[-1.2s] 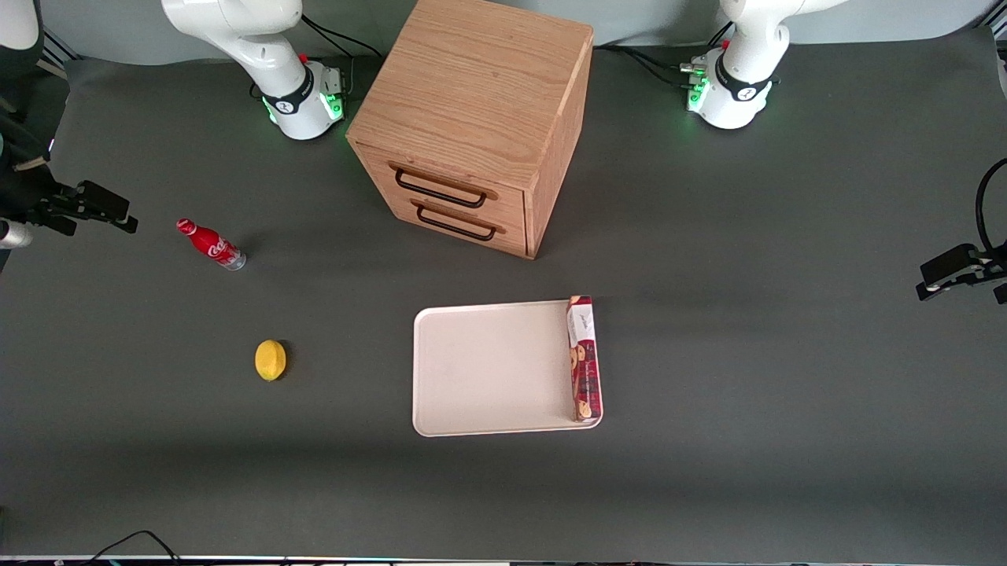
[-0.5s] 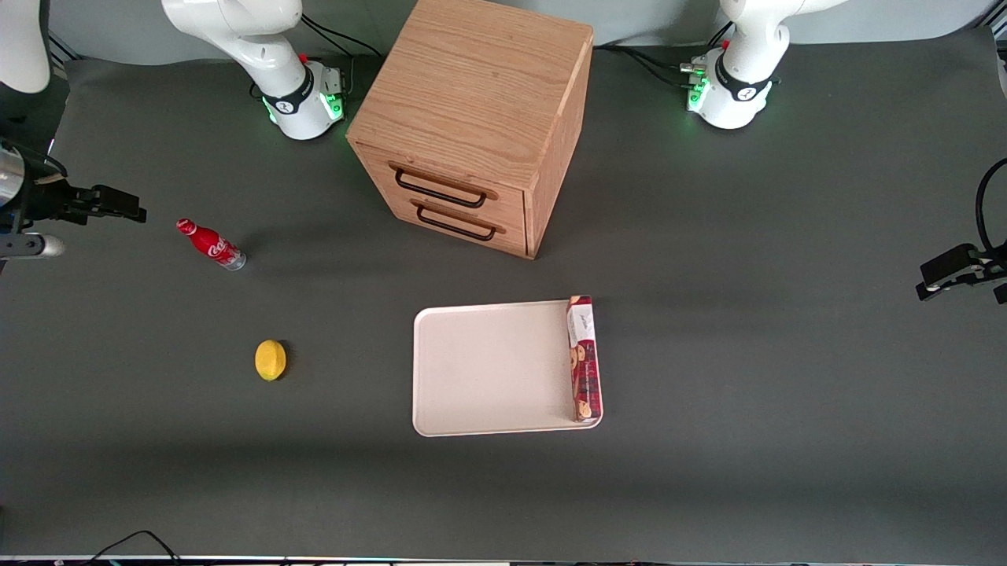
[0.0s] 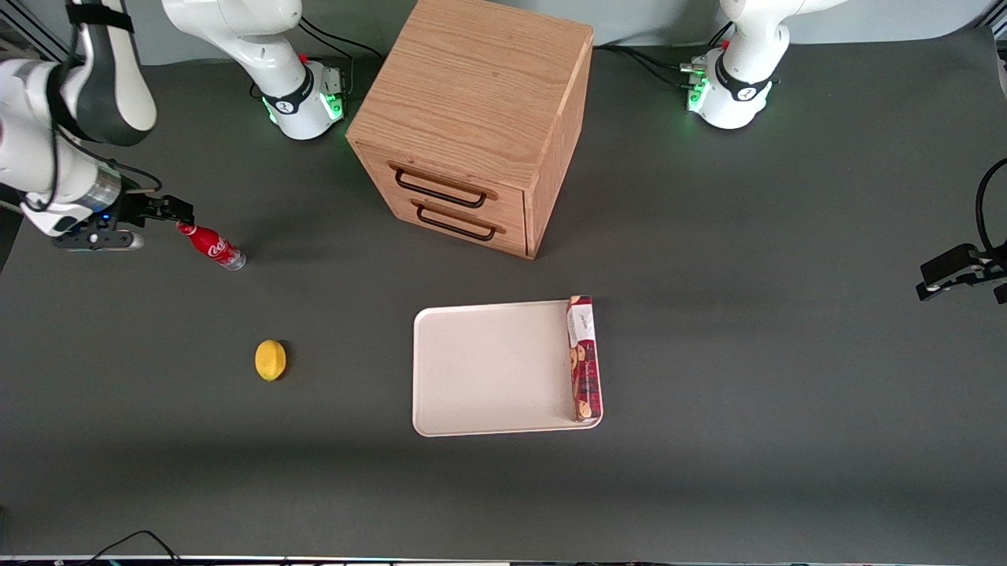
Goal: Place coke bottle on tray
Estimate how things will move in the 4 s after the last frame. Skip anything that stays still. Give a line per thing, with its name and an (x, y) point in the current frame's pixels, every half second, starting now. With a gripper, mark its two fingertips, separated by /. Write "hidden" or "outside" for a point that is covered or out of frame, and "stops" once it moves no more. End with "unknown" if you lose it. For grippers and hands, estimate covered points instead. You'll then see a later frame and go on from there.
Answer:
red coke bottle: (214, 245) (214, 245) (215, 248) (266, 276) (317, 303) (361, 327) (388, 342) (414, 357) (434, 369)
left gripper: (189, 226)/(194, 212) (197, 233)/(205, 218) (195, 234)/(201, 225) (245, 262)/(252, 251) (294, 290)/(303, 278) (326, 305)/(335, 292) (309, 289)/(317, 275) (292, 273)/(300, 257) (279, 261)/(286, 244)

